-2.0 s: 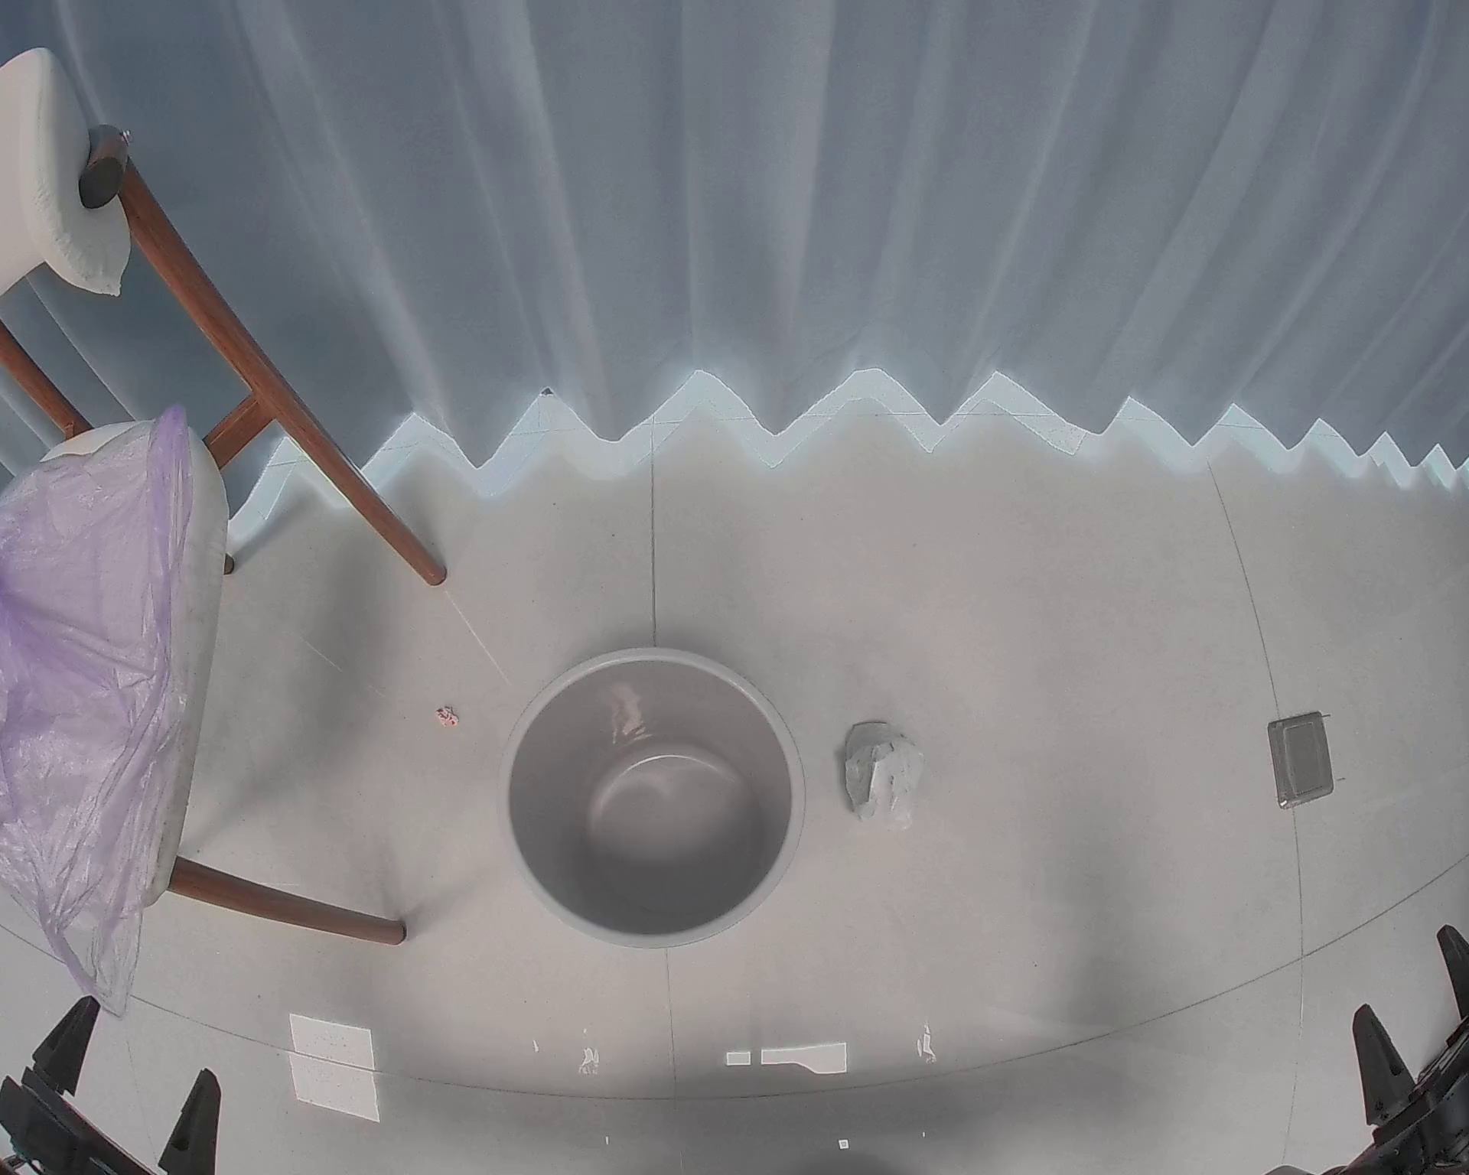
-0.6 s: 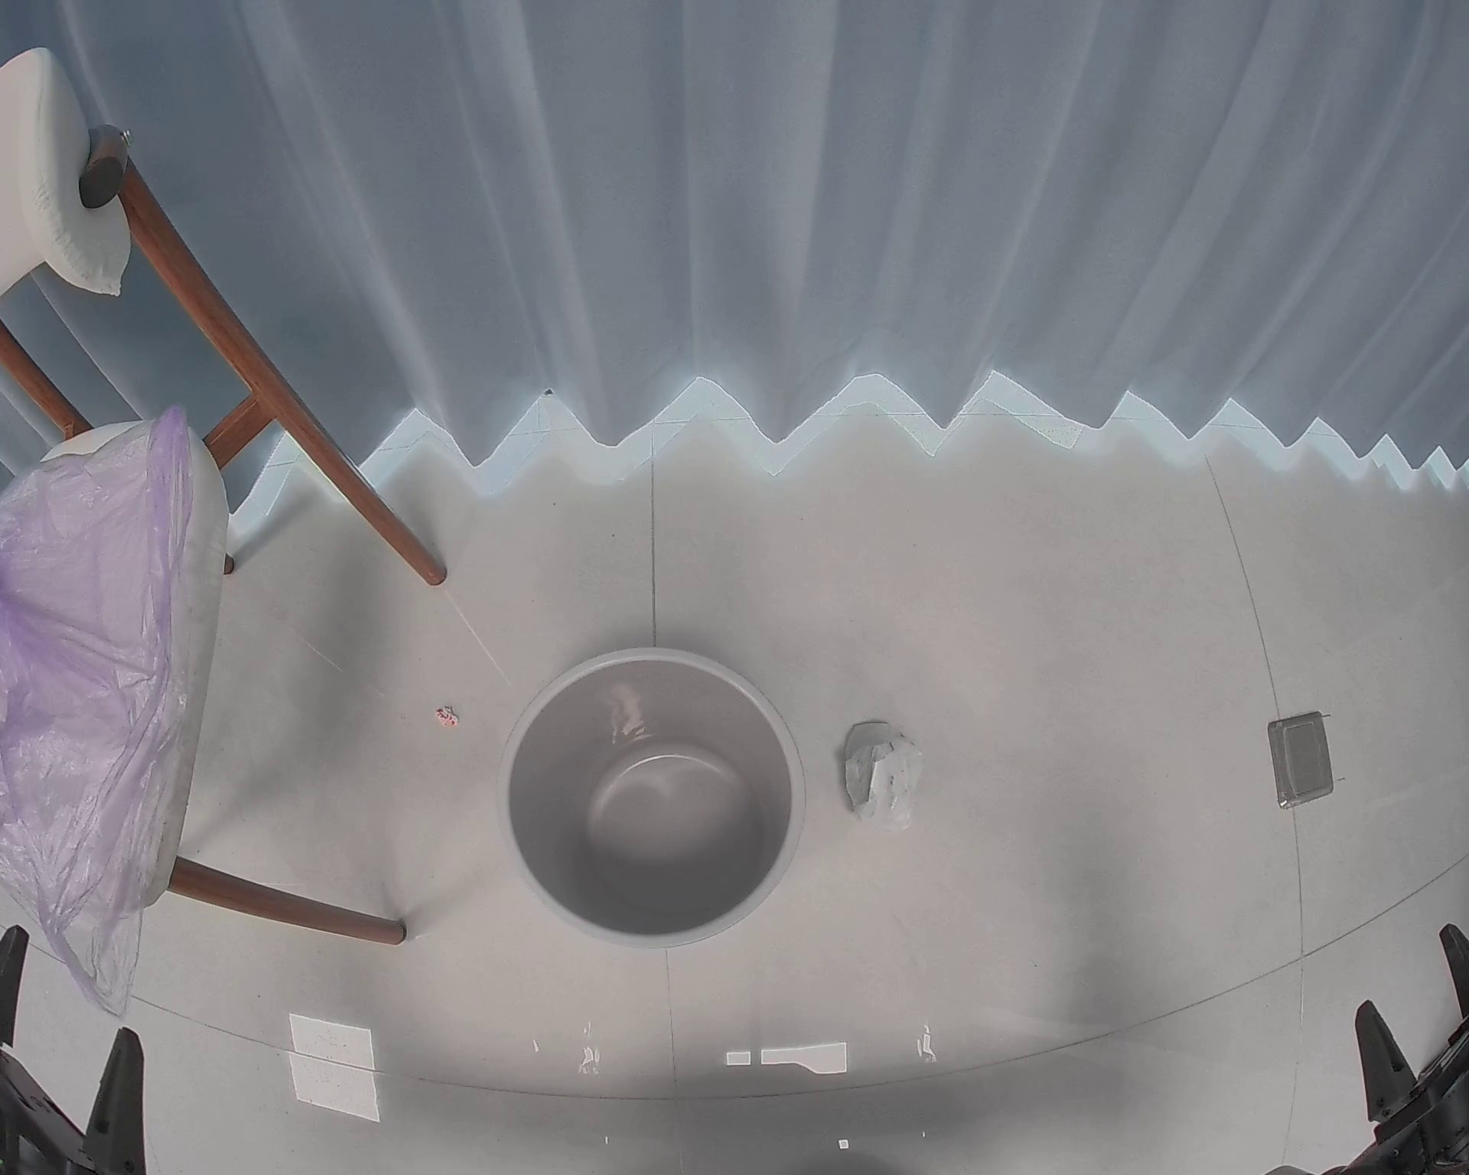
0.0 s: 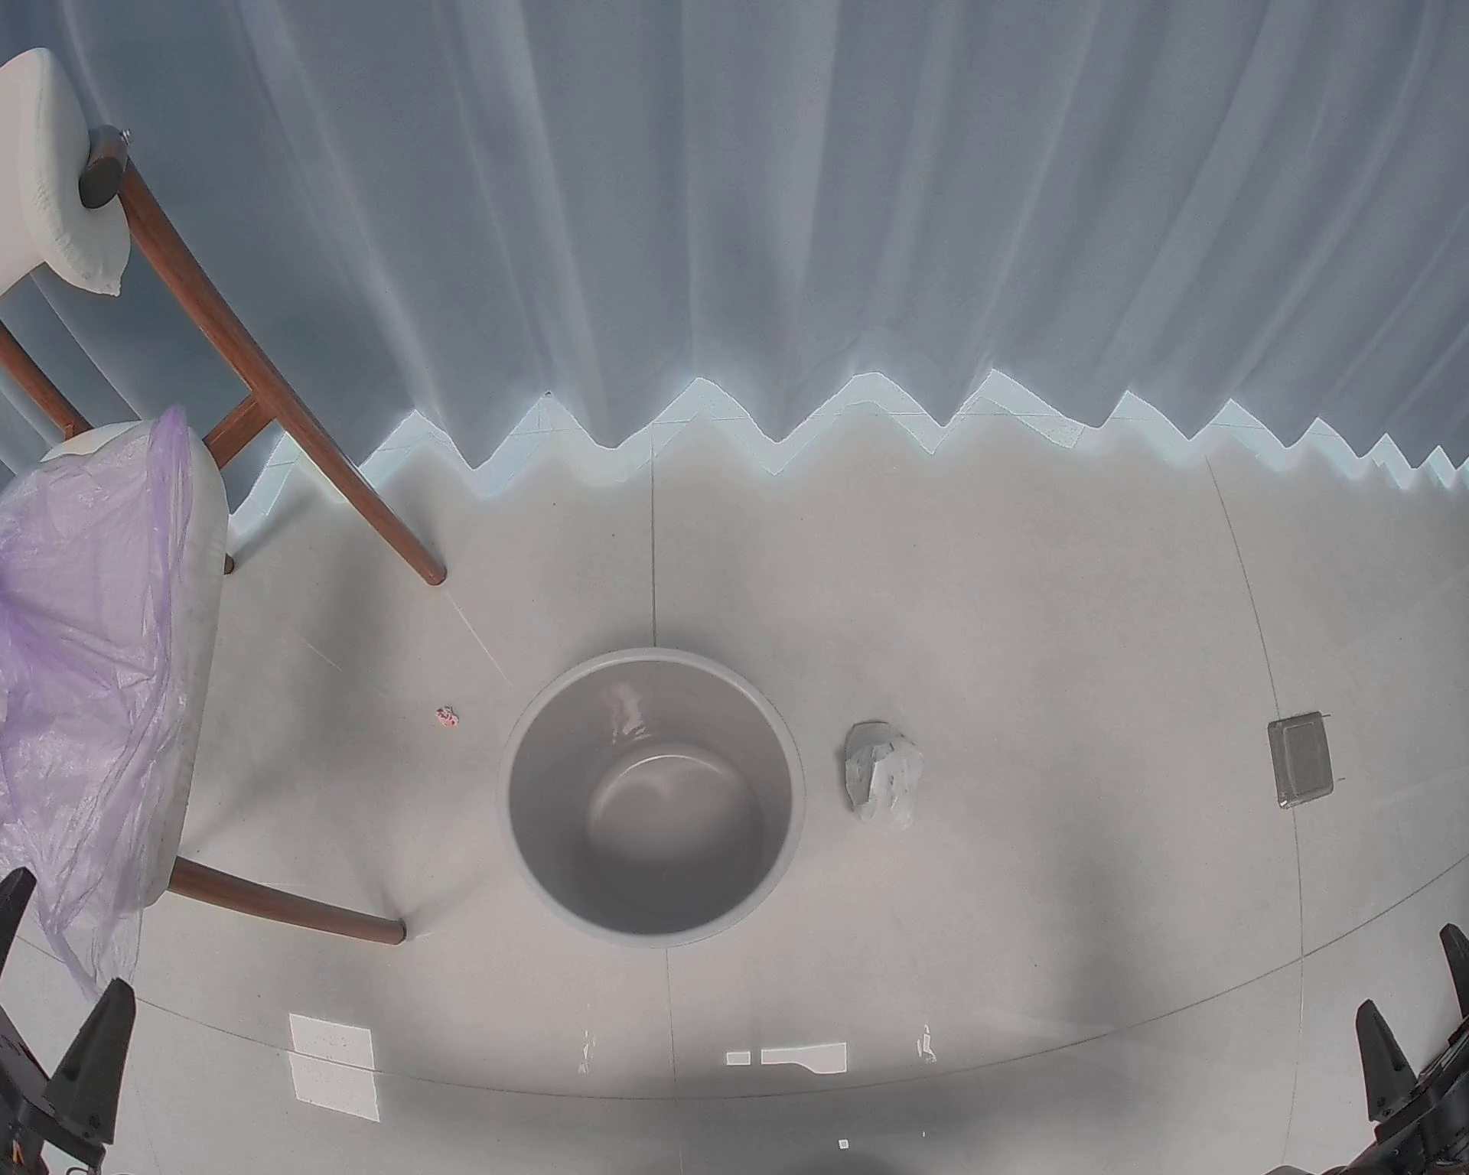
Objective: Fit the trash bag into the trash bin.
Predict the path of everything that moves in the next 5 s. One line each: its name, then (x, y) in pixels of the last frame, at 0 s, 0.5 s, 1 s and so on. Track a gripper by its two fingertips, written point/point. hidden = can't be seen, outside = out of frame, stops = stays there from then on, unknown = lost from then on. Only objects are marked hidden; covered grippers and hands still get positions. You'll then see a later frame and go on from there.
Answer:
purple translucent trash bag: (78, 670) (78, 670) (78, 670) (78, 670) (78, 670) (78, 670) (78, 670) (79, 670) (86, 667) (102, 662) (131, 655)
robot's left gripper: (33, 875)/(126, 985) (81, 839)/(166, 970) (33, 714)/(127, 756) (39, 725)/(150, 758) (59, 693)/(174, 755) (96, 664)/(207, 741) (134, 651)/(240, 729) (138, 658)/(222, 719) (164, 650)/(169, 653) (192, 607)/(197, 610) (212, 590)/(217, 592)

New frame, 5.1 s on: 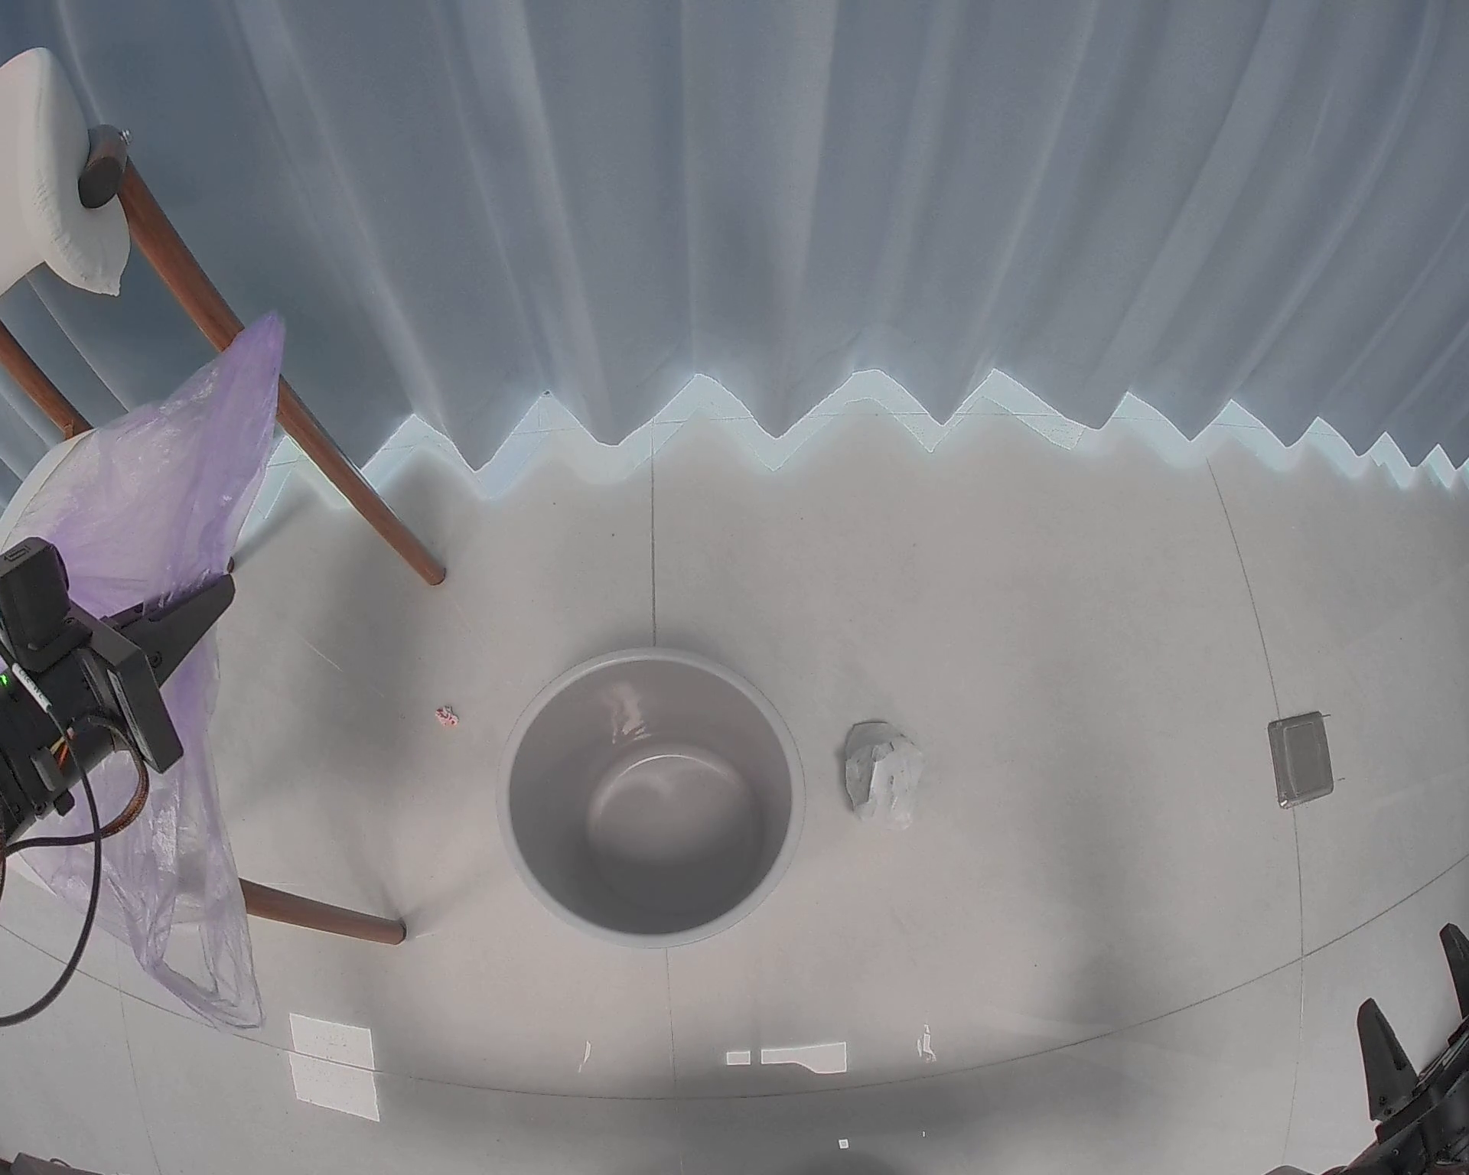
purple translucent trash bag: (138, 654) (216, 643) (359, 634) (501, 673) (593, 736) (623, 763) (640, 763) (686, 793) (671, 803) (611, 794) (564, 785)
robot's left gripper: (227, 587)/(232, 589) (318, 547)/(322, 548) (481, 590)/(485, 592) (624, 604)/(631, 607) (662, 659)/(669, 663) (620, 745)/(627, 750) (644, 870)/(651, 877) (693, 902)/(699, 911) (736, 903)/(743, 912) (582, 761)/(588, 766) (418, 617)/(423, 620)

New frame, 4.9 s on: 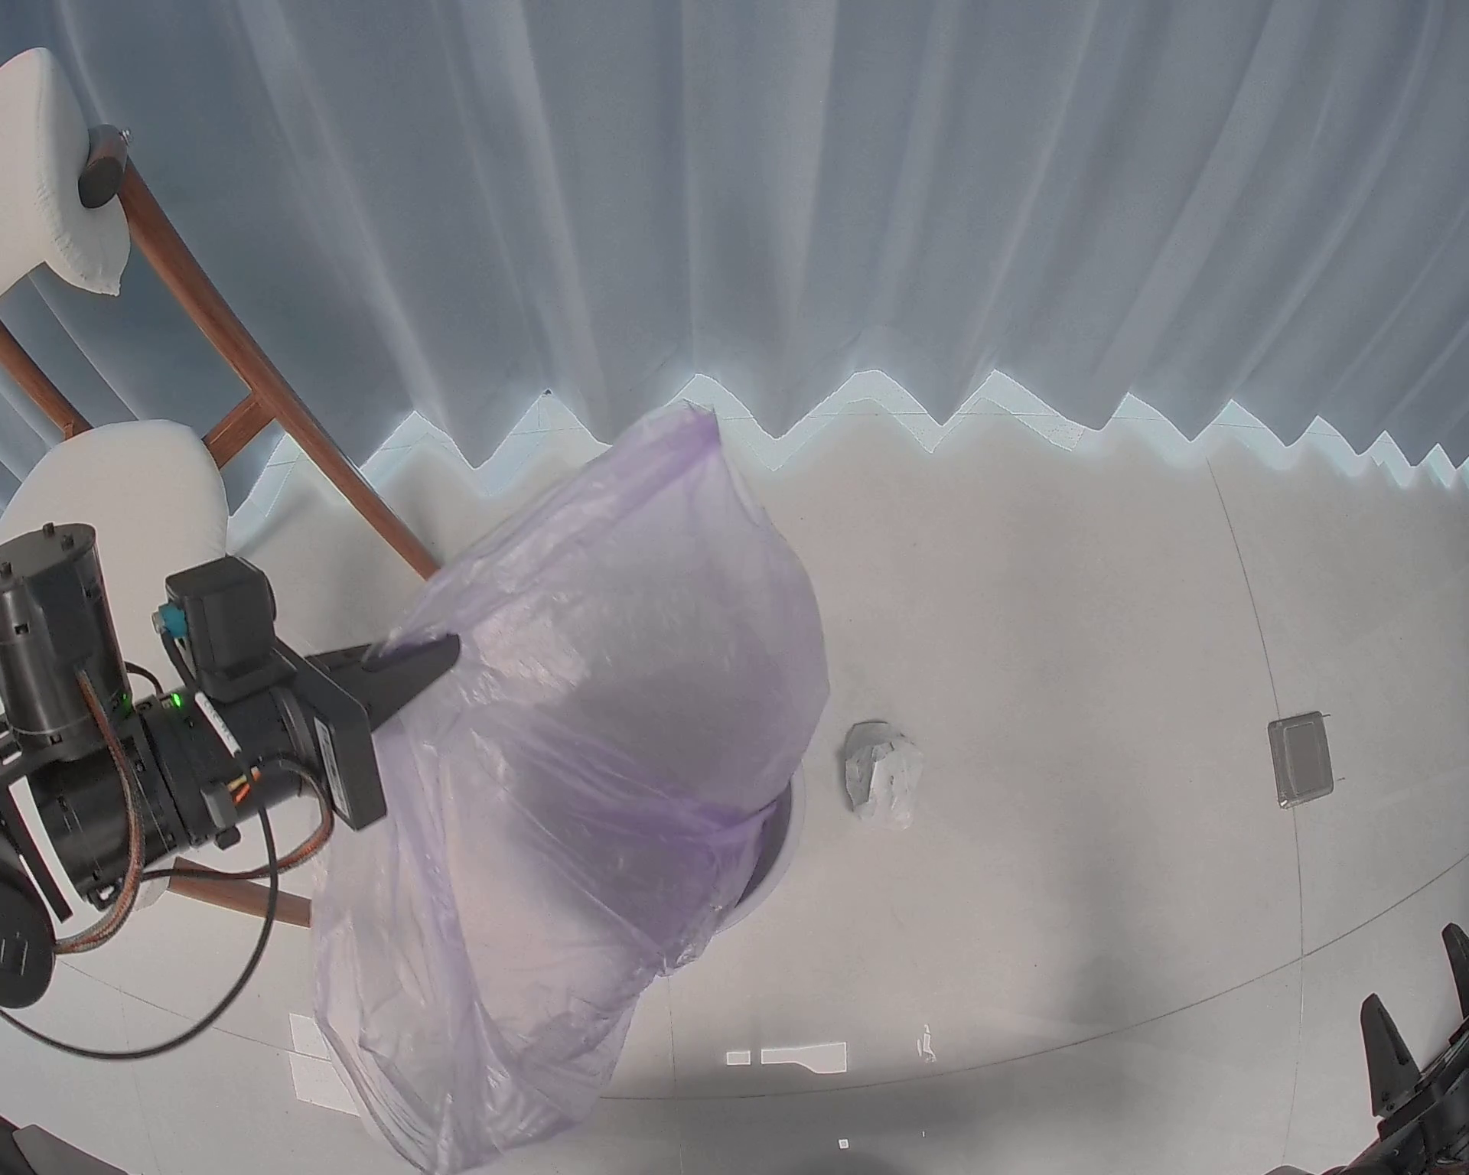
purple translucent trash bag: (562, 787) (570, 779) (578, 770) (582, 765) (580, 767) (585, 772) (586, 777) (589, 782) (595, 785) (601, 792) (599, 803)
robot's left gripper: (448, 646)/(454, 649) (468, 597)/(474, 601) (635, 658)/(641, 662) (625, 613)/(632, 616) (614, 645)/(621, 649) (615, 679)/(622, 684) (612, 698)/(618, 703) (610, 732)/(617, 737) (620, 740)/(626, 746) (638, 736)/(643, 743) (639, 742)/(645, 748)
robot's right gripper: (1365, 1008)/(1440, 939) (1359, 1015)/(1439, 939) (1356, 1020)/(1435, 941) (1380, 1003)/(1454, 917) (1354, 915)/(1385, 865) (1144, 937)/(1189, 901) (953, 885)/(1028, 860) (827, 704)/(921, 698) (810, 610)/(879, 600) (790, 582)/(795, 580) (682, 684)/(688, 681)

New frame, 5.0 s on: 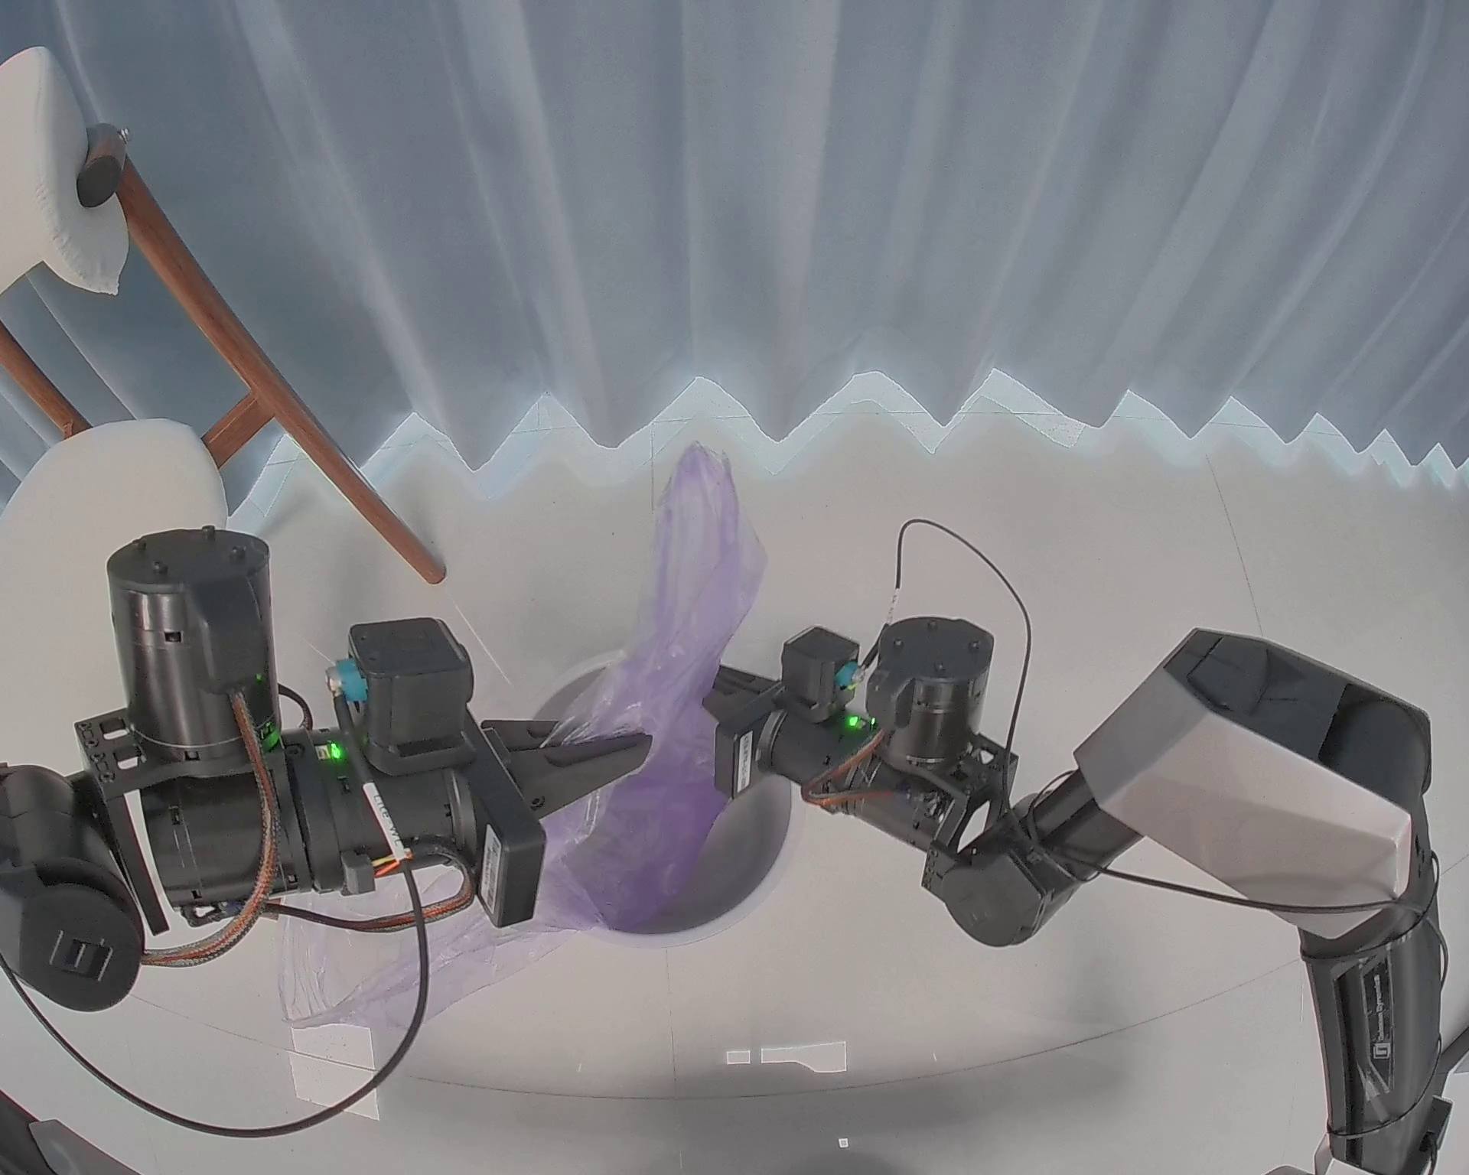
purple translucent trash bag: (599, 803) (594, 812) (589, 820) (581, 800) (578, 787) (578, 782) (578, 777) (587, 771) (620, 752) (638, 750) (631, 772)
robot's left gripper: (639, 742)/(645, 748) (638, 751)/(644, 758) (655, 723)/(661, 729) (668, 675)/(673, 680) (676, 643)/(681, 647) (675, 627)/(681, 631) (677, 617)/(683, 621) (685, 604)/(690, 608) (684, 607)/(690, 611) (702, 634)/(707, 638) (692, 684)/(698, 688)
robot's right gripper: (682, 684)/(688, 681) (604, 785)/(610, 781) (668, 745)/(673, 741) (780, 830)/(786, 826) (668, 1000)/(673, 994) (570, 1150)/(575, 1144) (459, 1124)/(464, 1119) (416, 1006)/(422, 1003) (544, 854)/(550, 852) (628, 776)/(634, 774) (563, 850)/(569, 848)

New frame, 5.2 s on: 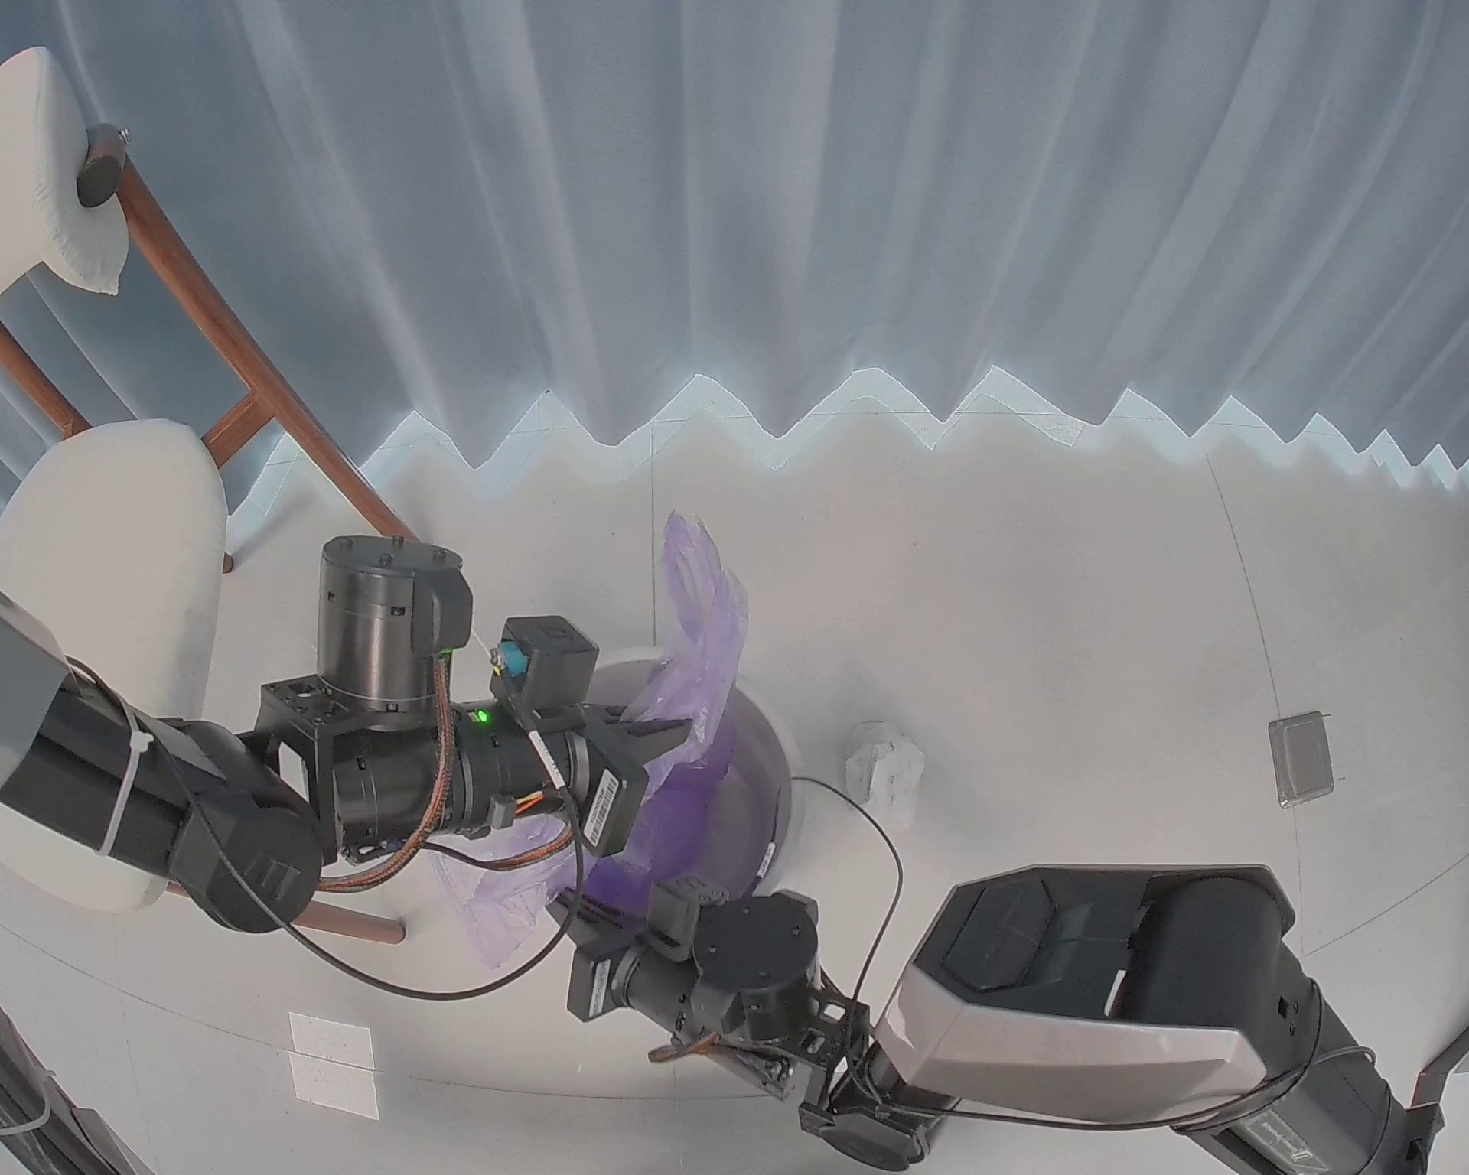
purple translucent trash bag: (629, 780) (628, 785) (634, 797) (664, 827) (668, 831) (668, 831) (672, 832) (678, 837) (681, 840) (684, 840) (677, 817)
robot's left gripper: (679, 726)/(684, 731) (661, 757)/(666, 761) (680, 835)/(684, 840) (683, 904)/(687, 910) (681, 907)/(686, 913) (681, 906)/(685, 911) (682, 902)/(687, 907) (671, 891)/(675, 896) (668, 892)/(673, 898) (667, 906)/(677, 918) (545, 811)/(655, 897)
robot's right gripper: (552, 903)/(558, 901) (607, 1094)/(613, 1090) (830, 1020)/(836, 1017) (837, 823)/(926, 809) (804, 843)/(914, 834) (784, 756)/(897, 759) (784, 785)/(897, 783) (778, 852)/(893, 840) (763, 829)/(872, 823) (798, 815)/(805, 814) (836, 754)/(842, 755)

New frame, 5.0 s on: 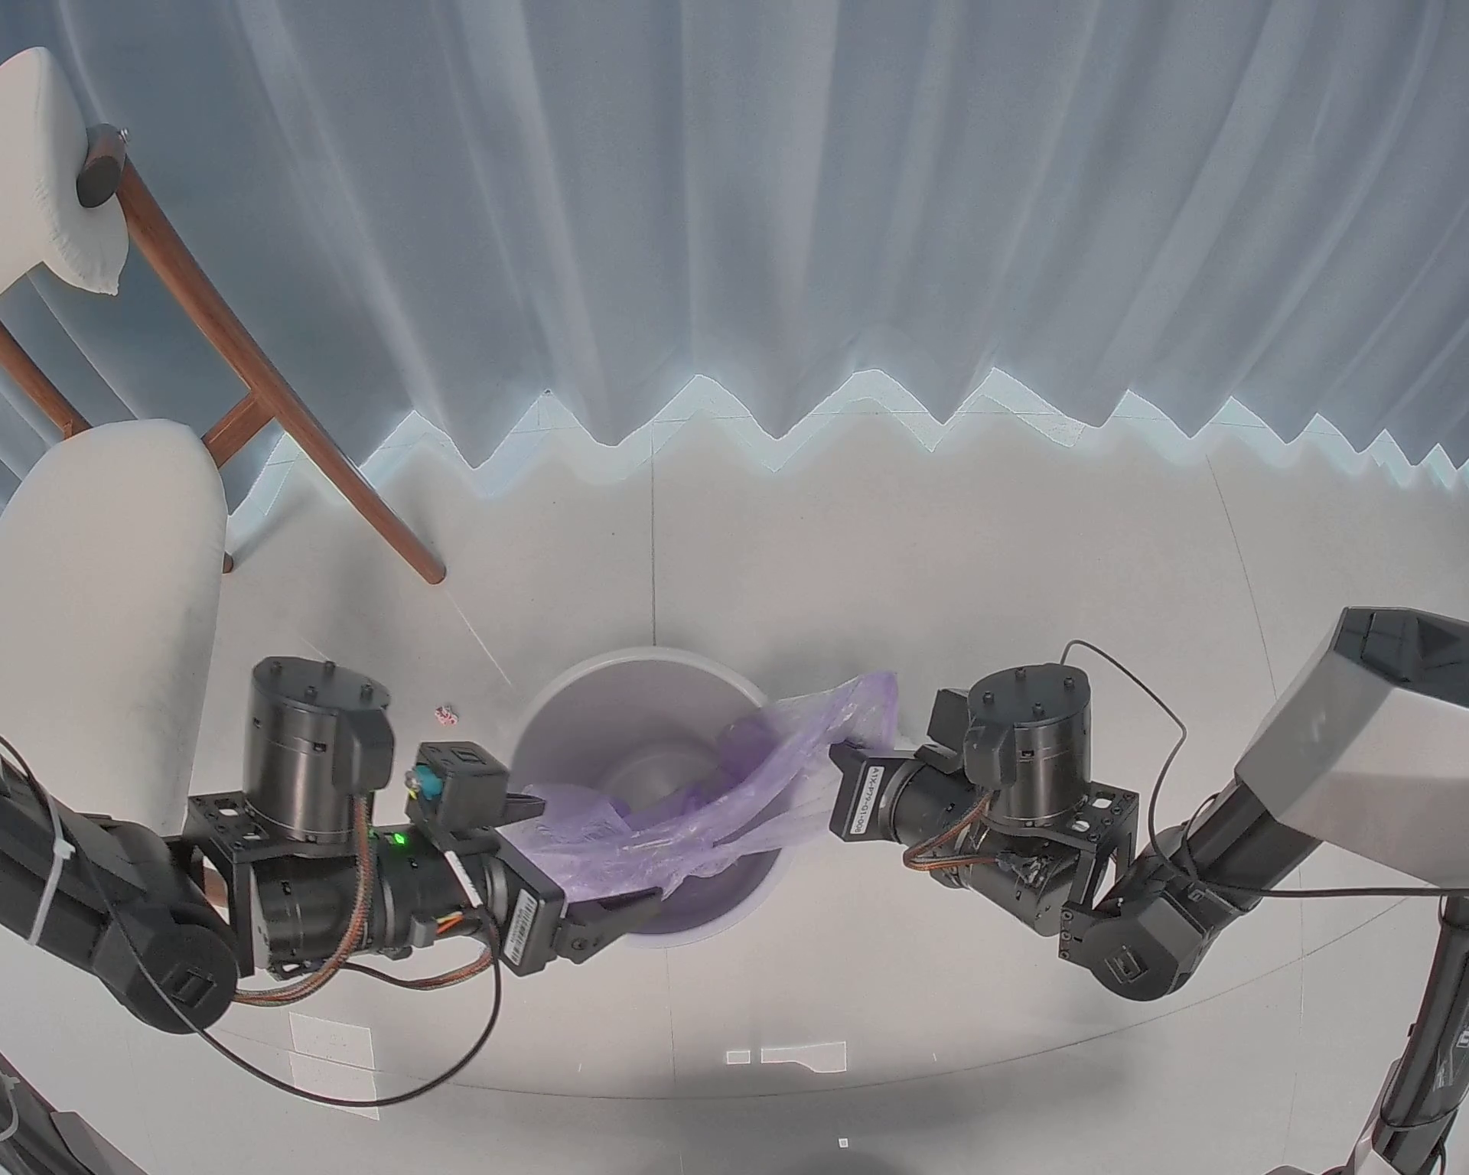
purple translucent trash bag: (677, 817) (677, 826) (681, 828) (685, 830) (686, 835) (686, 841) (682, 843) (677, 845) (679, 845) (679, 851) (684, 792)
robot's left gripper: (545, 811)/(655, 897) (439, 816)/(539, 882) (434, 840)/(528, 906) (463, 779)/(557, 845) (482, 827)/(573, 893) (501, 856)/(592, 930) (478, 830)/(569, 895) (470, 854)/(537, 898) (509, 872)/(514, 875) (510, 863)/(514, 866) (531, 818)/(536, 820)
robot's right gripper: (836, 754)/(842, 755) (852, 746)/(859, 746) (860, 742)/(866, 742) (854, 742)/(860, 742) (853, 746)/(860, 746) (854, 746)/(860, 746) (849, 753)/(856, 753) (843, 761)/(849, 761) (841, 756)/(848, 756) (844, 757)/(851, 757) (840, 679)/(846, 680)

